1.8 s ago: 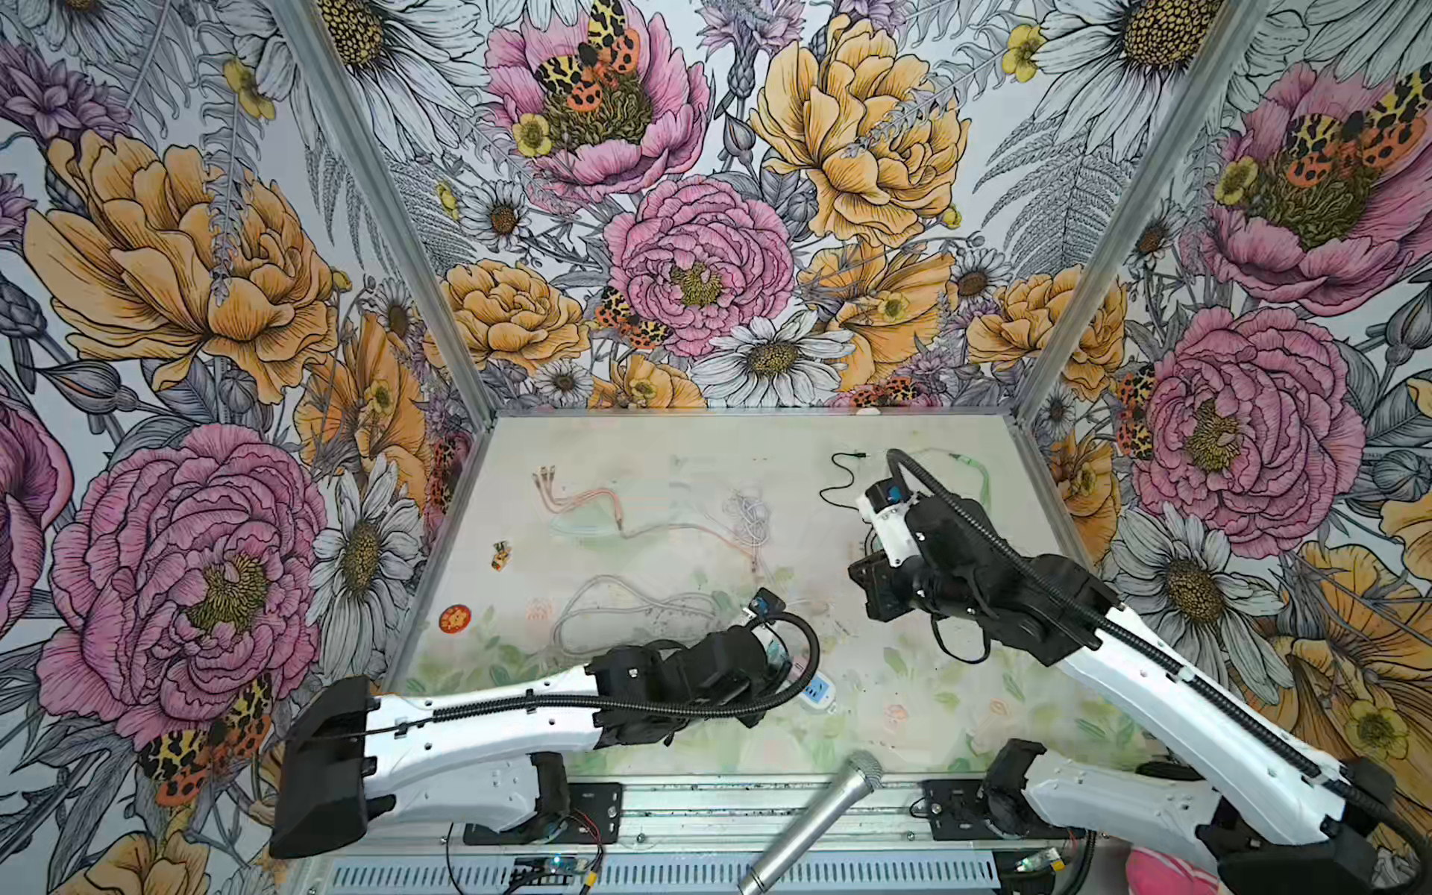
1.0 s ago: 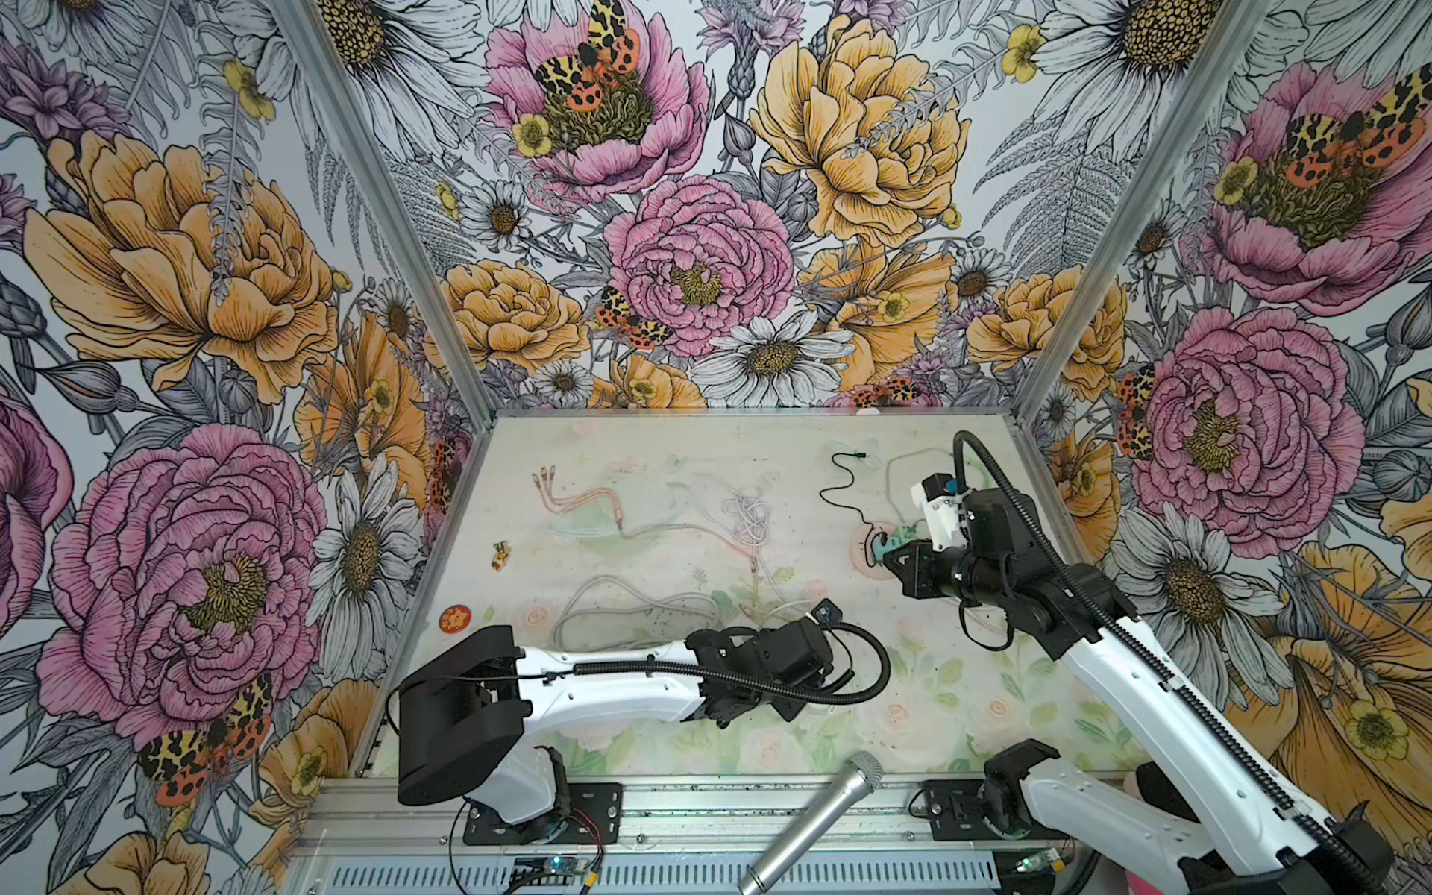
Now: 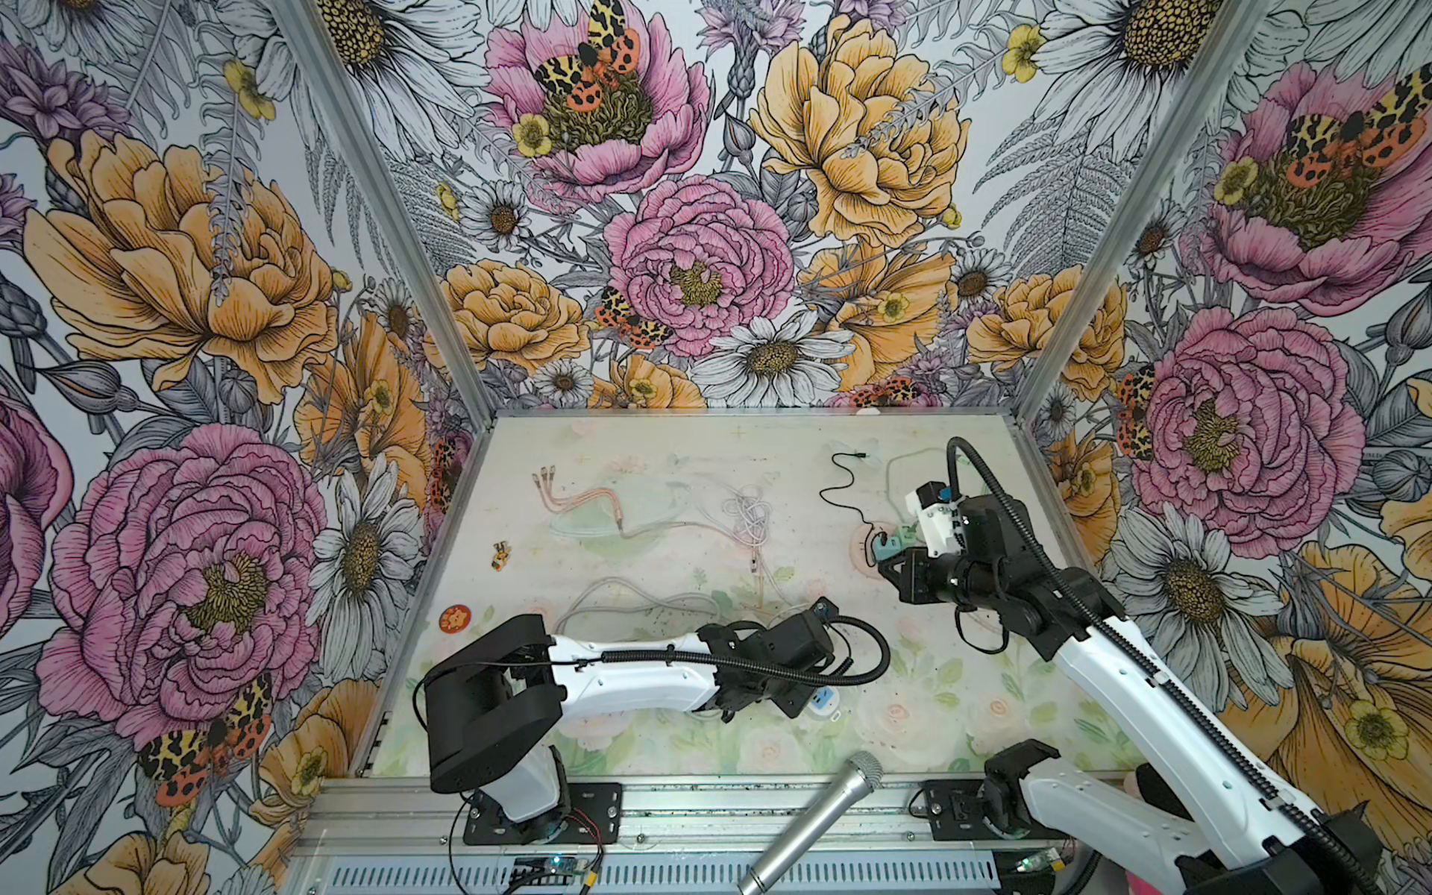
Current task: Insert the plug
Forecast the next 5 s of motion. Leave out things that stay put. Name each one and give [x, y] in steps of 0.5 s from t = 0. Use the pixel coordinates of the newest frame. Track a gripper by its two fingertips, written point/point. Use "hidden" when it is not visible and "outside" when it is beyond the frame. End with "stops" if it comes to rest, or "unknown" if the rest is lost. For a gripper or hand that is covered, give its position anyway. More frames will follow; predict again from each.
white power strip with plugs: [790, 680] [797, 679] [805, 678] [796, 655] [770, 609] [770, 597] [756, 591] stops
left gripper: [814, 660]/[805, 687] [825, 663]/[815, 690] [835, 666]/[824, 693] [827, 644]/[817, 672] [803, 595]/[797, 624] [805, 586]/[797, 613] [794, 580]/[788, 609] [751, 577]/[753, 605] [707, 575]/[718, 602] [603, 503]/[615, 528] [595, 481]/[601, 509]
right gripper: [877, 571]/[884, 559] [876, 576]/[883, 564] [875, 582]/[882, 569] [876, 583]/[883, 569] [873, 580]/[879, 566] [868, 573]/[875, 559] [870, 559]/[877, 546] [864, 541]/[872, 528] [857, 524]/[866, 510] [913, 473]/[922, 457] [953, 479]/[962, 460]

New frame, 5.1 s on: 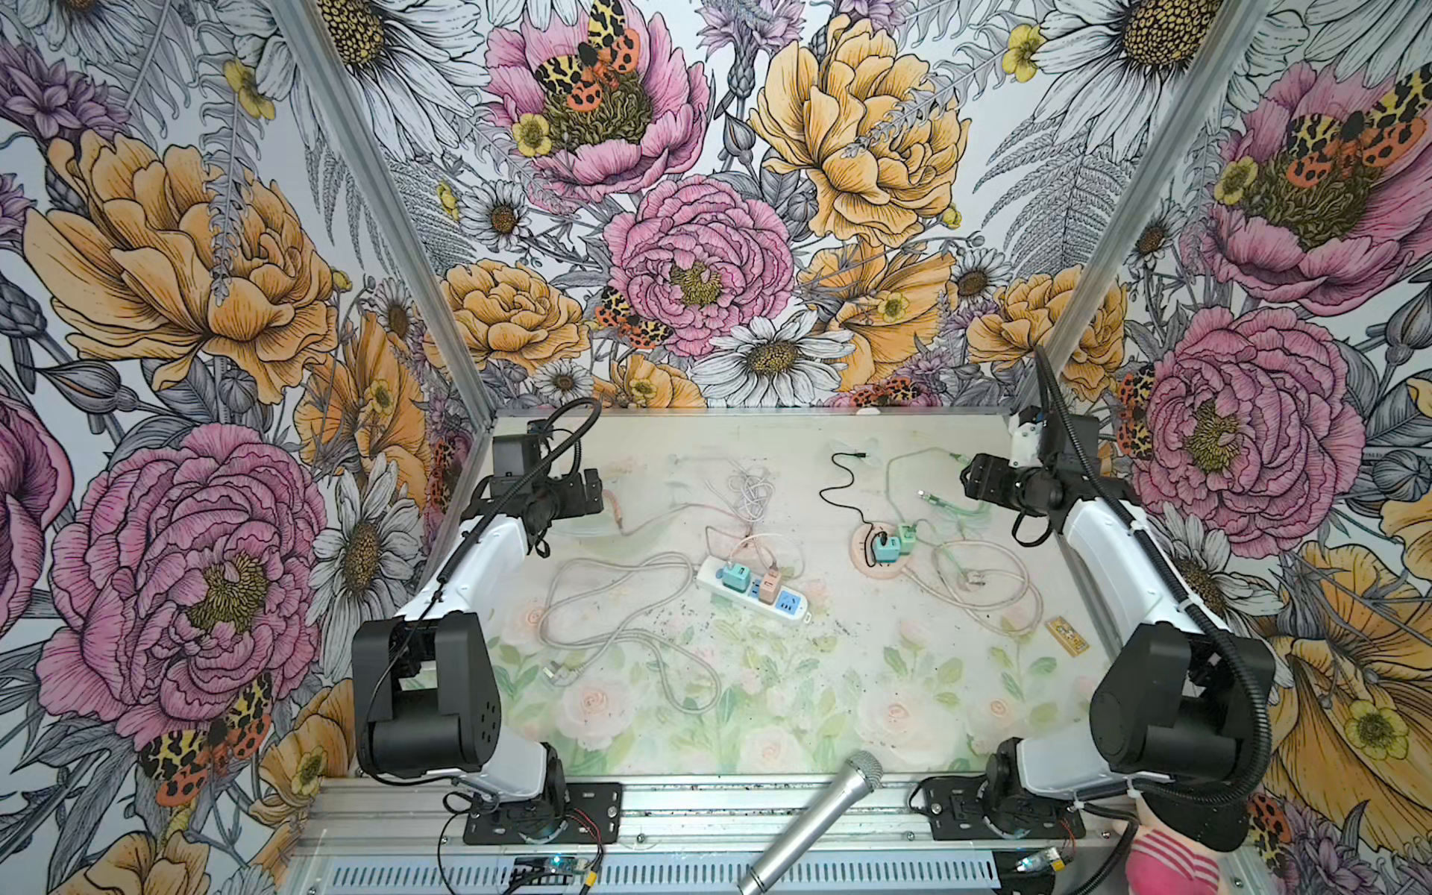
left gripper: [597, 479]/[602, 508] [590, 498]/[597, 527] [583, 518]/[593, 545] [578, 528]/[589, 555] [581, 528]/[592, 555] stops
right gripper: [960, 483]/[969, 463] [955, 508]/[962, 486] [951, 534]/[956, 510] [944, 551]/[948, 525] [930, 563]/[934, 534] [925, 559]/[929, 528] stops

